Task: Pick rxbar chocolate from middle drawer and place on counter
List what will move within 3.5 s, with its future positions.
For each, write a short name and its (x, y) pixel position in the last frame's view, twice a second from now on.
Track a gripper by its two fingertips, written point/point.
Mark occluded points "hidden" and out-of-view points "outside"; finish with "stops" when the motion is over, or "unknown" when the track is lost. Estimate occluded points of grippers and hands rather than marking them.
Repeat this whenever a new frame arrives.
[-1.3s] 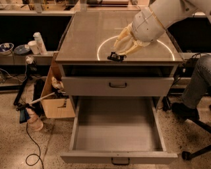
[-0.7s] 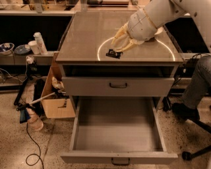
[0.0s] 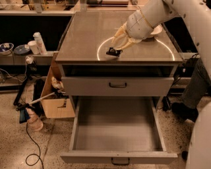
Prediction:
robot gripper: (112, 46)/(116, 50) (114, 47)/(117, 50) (114, 48)/(118, 51) (114, 49)/(117, 51) (113, 50)/(117, 52) (114, 50)/(117, 53) (112, 46)/(117, 53) (109, 39)/(117, 52)

